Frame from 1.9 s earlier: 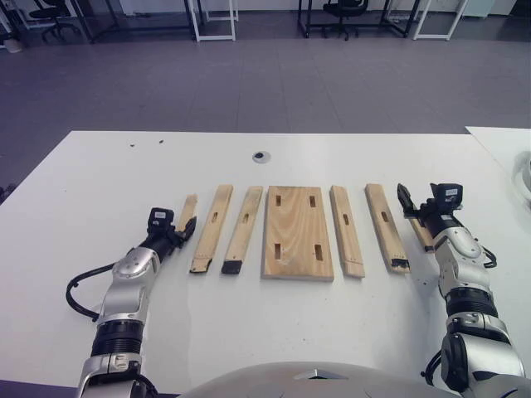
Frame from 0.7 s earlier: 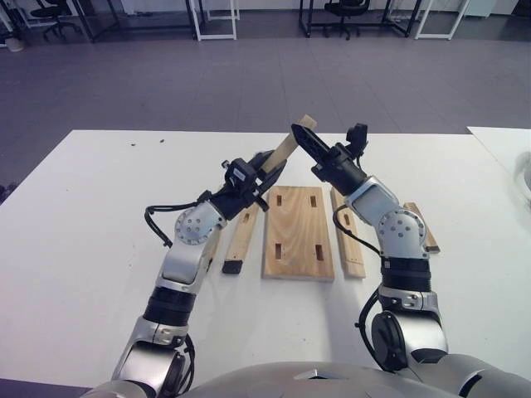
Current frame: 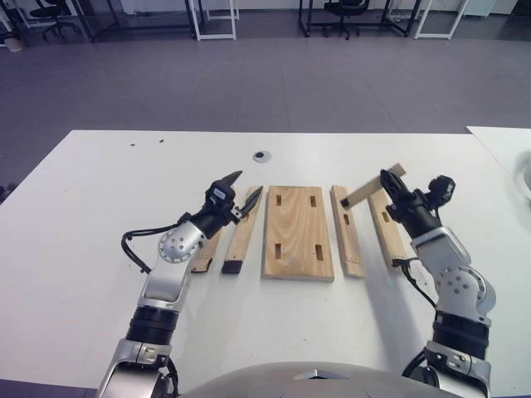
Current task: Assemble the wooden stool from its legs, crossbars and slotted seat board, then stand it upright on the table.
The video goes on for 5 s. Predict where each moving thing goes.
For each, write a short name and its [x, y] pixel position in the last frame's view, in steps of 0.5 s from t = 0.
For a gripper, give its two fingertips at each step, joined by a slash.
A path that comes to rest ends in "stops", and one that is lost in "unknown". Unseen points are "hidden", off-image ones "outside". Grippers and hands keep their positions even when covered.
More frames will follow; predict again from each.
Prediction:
short wooden crossbar: [373, 186] [370, 200] [369, 202] [357, 203] [347, 190] [337, 173] [326, 165] [297, 168] [268, 192] [256, 207] [263, 210]
slotted wooden seat board: [297, 232] [297, 232] [297, 232] [297, 232] [297, 232] [297, 232] [297, 232] [297, 232] [294, 232] [283, 231] [279, 231]
slotted wooden leg: [347, 231] [347, 231] [357, 229] [356, 228] [338, 212] [318, 194] [298, 182] [272, 185] [238, 205] [218, 210] [221, 206]
left gripper: [242, 171]/[263, 186] [233, 169]/[256, 182] [233, 168]/[257, 181] [234, 166]/[257, 179] [247, 158]/[265, 166] [263, 149]/[275, 151] [275, 148]/[283, 144] [253, 156]/[260, 152] [220, 178]/[225, 174] [204, 184]/[214, 180] [204, 181]/[220, 178]
right gripper: [381, 170]/[388, 172] [377, 184]/[383, 185] [369, 187]/[380, 190] [347, 210]/[363, 208] [330, 211]/[348, 204] [316, 206]/[334, 194] [302, 205]/[320, 187] [297, 215]/[314, 192] [313, 247]/[328, 221] [312, 263]/[325, 238] [310, 250]/[325, 228]

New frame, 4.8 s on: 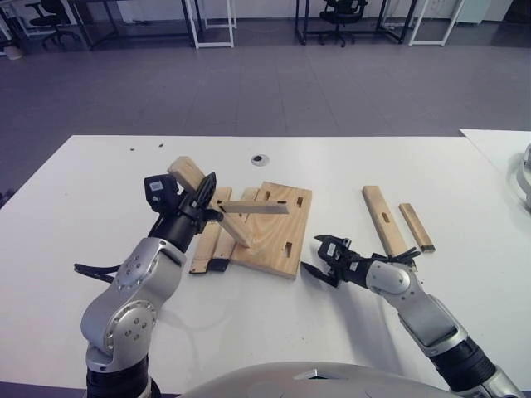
short wooden crossbar: [253, 207] [277, 215] [301, 223] [320, 229] [320, 229] [320, 229] [320, 229] [320, 229] [320, 229] [348, 217] [351, 211]
wooden leg with black taped end: [235, 229] [235, 228] [235, 228] [235, 227] [235, 227] [278, 168] [306, 137] [341, 151] [392, 219] [400, 212] [395, 203]
slotted wooden seat board: [275, 230] [286, 232] [297, 234] [306, 236] [306, 236] [306, 236] [306, 236] [306, 236] [306, 236] [323, 228] [326, 223]
slotted wooden leg: [212, 203] [234, 210] [256, 216] [273, 221] [273, 221] [273, 221] [273, 221] [273, 221] [273, 221] [304, 215] [310, 208]
left gripper: [200, 177]/[214, 172] [209, 185]/[229, 185] [218, 193]/[243, 198] [224, 204]/[253, 212] [214, 227]/[243, 234] [252, 179]/[275, 192] [274, 153]/[292, 171] [268, 163]/[283, 188] [241, 198]/[264, 221] [255, 202]/[282, 223] [265, 196]/[293, 215]
right gripper: [300, 262]/[314, 237] [324, 232]/[342, 215] [348, 203]/[371, 193] [365, 180]/[392, 176] [356, 187]/[381, 181] [318, 122]/[335, 122] [312, 88]/[324, 91] [355, 109]/[365, 112] [408, 184]/[417, 187] [404, 177]/[415, 179] [382, 180]/[404, 180]

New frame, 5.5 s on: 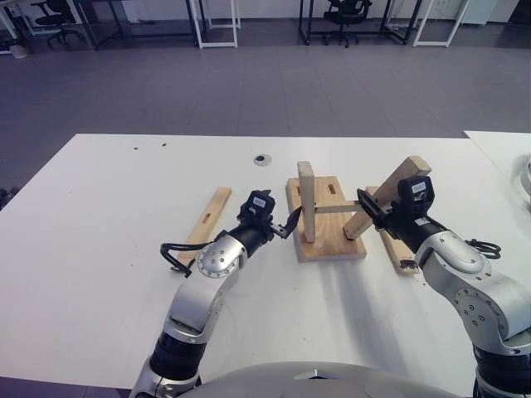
short wooden crossbar: [345, 206] [330, 208] [327, 211] [319, 219] [296, 249] [271, 249] [246, 228] [221, 207] [295, 163] stops
wooden leg with black taped end: [386, 198] [375, 195] [370, 198] [361, 212] [336, 267] [296, 275] [245, 251] [195, 227] [262, 158] [264, 160] [266, 162]
slotted wooden seat board: [324, 218] [315, 218] [309, 218] [304, 224] [307, 253] [298, 262] [282, 258] [265, 255] [295, 231] [299, 232] [303, 233]
slotted wooden leg: [308, 201] [290, 203] [287, 208] [280, 213] [257, 222] [245, 214] [239, 195] [234, 176] [329, 157] stops
slotted wooden leg: [392, 229] [392, 229] [392, 229] [393, 229] [395, 231] [397, 231] [398, 230] [400, 230] stops
left gripper: [271, 190]/[301, 206] [225, 123]/[259, 144] [208, 94]/[239, 107] [201, 94]/[227, 104] [234, 205]/[247, 233] [237, 247]/[245, 280] [220, 243]/[226, 273] [203, 239]/[208, 265] [238, 187]/[258, 208] [250, 185]/[271, 209] [265, 173]/[289, 199]
right gripper: [358, 189]/[392, 187] [379, 124]/[400, 119] [371, 129]/[389, 127] [361, 143]/[376, 142] [346, 197]/[356, 186] [331, 219]/[339, 205] [316, 220]/[325, 206] [301, 221]/[311, 206] [382, 172]/[403, 163] [410, 199]/[428, 196] [412, 215]/[426, 213]

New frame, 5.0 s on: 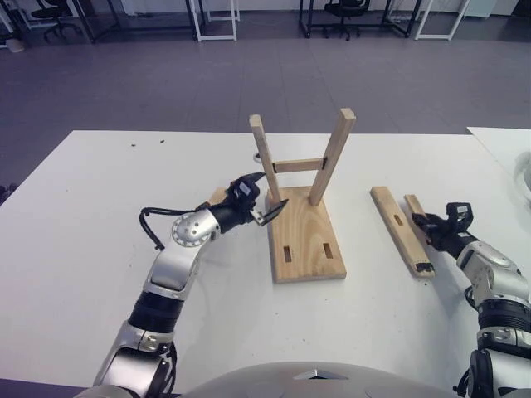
slotted wooden leg: [199, 230] [199, 230] [199, 230] [199, 230] [199, 230] [195, 229] [185, 230] [178, 230] [177, 228] [179, 225] [203, 222]
short wooden crossbar: [421, 220] [356, 141] [319, 122] [240, 163] [185, 195] [181, 198] [177, 199] [174, 200] [171, 198] [171, 198] [180, 198]
left gripper: [265, 173]/[289, 199] [312, 104]/[330, 107] [315, 86]/[324, 83] [234, 137]/[240, 134] [178, 173]/[184, 171] [176, 177]/[182, 175] [176, 179]/[182, 178] [175, 193]/[185, 196] [172, 218]/[187, 227] [168, 231]/[184, 242] [181, 234]/[198, 246]
right gripper: [412, 215]/[426, 213] [348, 145]/[363, 133] [312, 132]/[327, 116] [321, 166]/[337, 151] [324, 199]/[340, 186] [320, 208]/[335, 196] [320, 210]/[335, 199] [319, 212]/[334, 200] [315, 213]/[330, 200] [314, 214]/[328, 202] [314, 198]/[329, 192]

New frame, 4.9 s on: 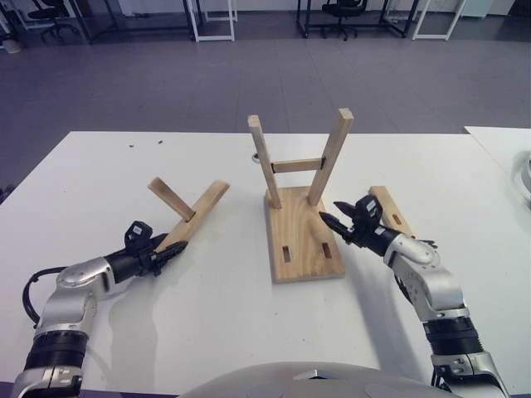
slotted wooden leg: [189, 222] [241, 218] [267, 210] [298, 211] [343, 215] [388, 219] [385, 212] [382, 205] [378, 197] stops
slotted wooden seat board: [303, 233] [303, 233] [303, 233] [303, 233] [302, 234] [301, 235] [306, 231] [311, 228] [315, 225] stops
slotted wooden leg: [403, 231] [403, 231] [403, 231] [403, 231] [403, 231] [403, 231] [403, 231] [403, 231] [403, 231] [417, 177] [353, 15]
short wooden crossbar: [172, 199] [212, 194] [245, 190] [278, 194] [319, 202] [360, 209] [353, 209] [345, 210] [338, 210] stops
left gripper: [170, 234]/[187, 242] [216, 230]/[232, 247] [241, 220]/[257, 238] [251, 218]/[267, 240] [251, 218]/[272, 247] [251, 218]/[276, 255] [251, 217]/[275, 254] [250, 216]/[274, 253] [249, 216]/[273, 252] [257, 176]/[292, 206] [253, 0]/[278, 0]
right gripper: [319, 212]/[334, 202] [307, 168]/[318, 171] [305, 169]/[315, 171] [320, 175]/[329, 176] [367, 179]/[376, 180] [413, 182]/[422, 185] [404, 200]/[418, 200] [394, 217]/[414, 214] [385, 234]/[410, 229] [408, 196]/[433, 194] [339, 49]/[378, 8]

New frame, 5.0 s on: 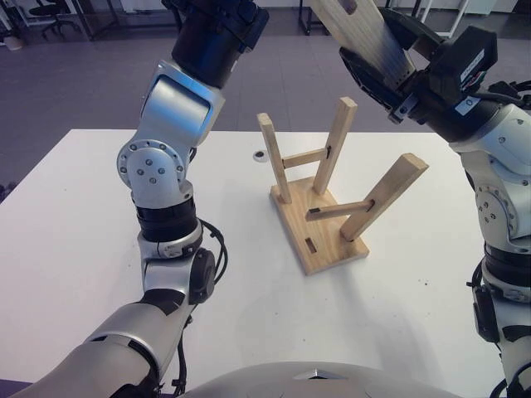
slotted wooden leg: [382, 197] [382, 197] [364, 200] [346, 203] [328, 206] [328, 206] [329, 206] [332, 206] [346, 206] [345, 202] [346, 199]
wooden leg with black taped end: [274, 159] [274, 159] [271, 155] [268, 151] [265, 148] [268, 147] [271, 147] [275, 147] [280, 145] stops
slotted wooden seat board: [315, 225] [315, 225] [306, 223] [296, 221] [286, 220] [288, 219] [290, 219] [294, 219] [303, 217] [298, 216] [300, 213]
slotted wooden leg: [353, 15] [340, 18] [299, 80] [258, 142] [217, 203] [228, 198] [240, 193] [252, 189] [265, 191] [260, 190] [261, 187]
short wooden crossbar: [338, 210] [338, 210] [320, 208] [302, 206] [284, 204] [285, 204] [286, 203] [290, 203] [306, 204] [300, 203] [302, 199]
left gripper: [253, 0]/[278, 0] [264, 0]/[282, 0] [242, 59]/[256, 57] [220, 118]/[230, 115] [197, 177]/[203, 172] [211, 172]/[221, 167] [225, 167]/[238, 162] [240, 152]/[258, 149] [256, 100]/[289, 102] [256, 165]/[286, 180] [249, 51]/[284, 73]
right gripper: [339, 49]/[378, 8] [333, 56]/[369, 18] [327, 123]/[356, 89] [321, 190]/[342, 159] [315, 257]/[329, 230] [299, 234]/[311, 203] [283, 211]/[294, 176] [272, 186]/[283, 147] [281, 153]/[300, 109] [340, 129]/[366, 116] [360, 75]/[384, 65]

